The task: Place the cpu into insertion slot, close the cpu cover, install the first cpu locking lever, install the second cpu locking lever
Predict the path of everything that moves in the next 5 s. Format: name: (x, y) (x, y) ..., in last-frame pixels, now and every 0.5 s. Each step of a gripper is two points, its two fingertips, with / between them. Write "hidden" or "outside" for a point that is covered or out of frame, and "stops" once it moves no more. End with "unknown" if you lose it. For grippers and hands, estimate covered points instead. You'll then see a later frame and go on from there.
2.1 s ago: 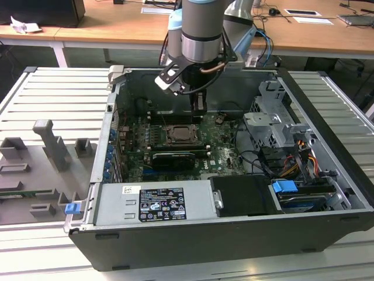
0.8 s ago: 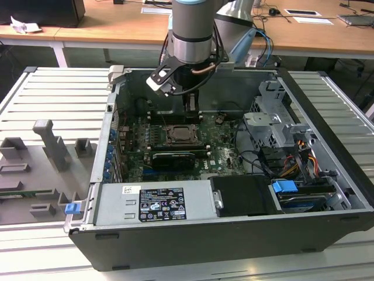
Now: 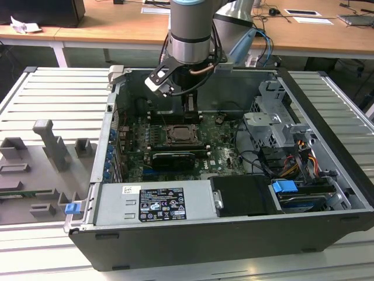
gripper: (188, 125)/(188, 125) (186, 126)/(186, 126) (185, 127)/(185, 127) (183, 128)/(183, 128) (181, 128)/(181, 128) (180, 128)/(180, 128) (180, 127)/(180, 127) (181, 127)/(180, 127) (181, 126)/(181, 126) (181, 124)/(181, 124) (181, 121)/(181, 121)

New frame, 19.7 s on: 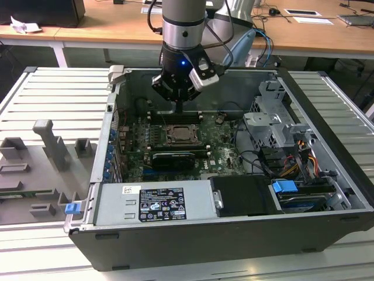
gripper: (178, 114)/(178, 114) (178, 114)/(177, 114) (176, 114)/(175, 114) (173, 114)/(173, 114) (172, 114)/(171, 114) (170, 114)/(170, 114) (169, 114)/(169, 114) (167, 114)/(167, 114) (164, 115)/(164, 115) (158, 115)/(158, 115) (156, 115)/(156, 115)

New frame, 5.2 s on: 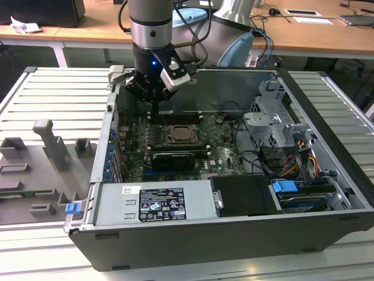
metal cpu locking lever: (164, 119) (164, 119) (164, 119) (164, 119) (164, 119) (165, 119) (166, 118) (167, 118) (174, 119) (179, 120) (179, 120)
gripper: (155, 115)/(155, 115) (153, 115)/(152, 115) (152, 114)/(151, 114) (152, 113)/(152, 113) (155, 113)/(155, 113) (158, 113)/(158, 113) (161, 113)/(160, 113) (163, 113)/(163, 113) (165, 113)/(165, 113) (167, 113)/(167, 113) (169, 113)/(169, 113)

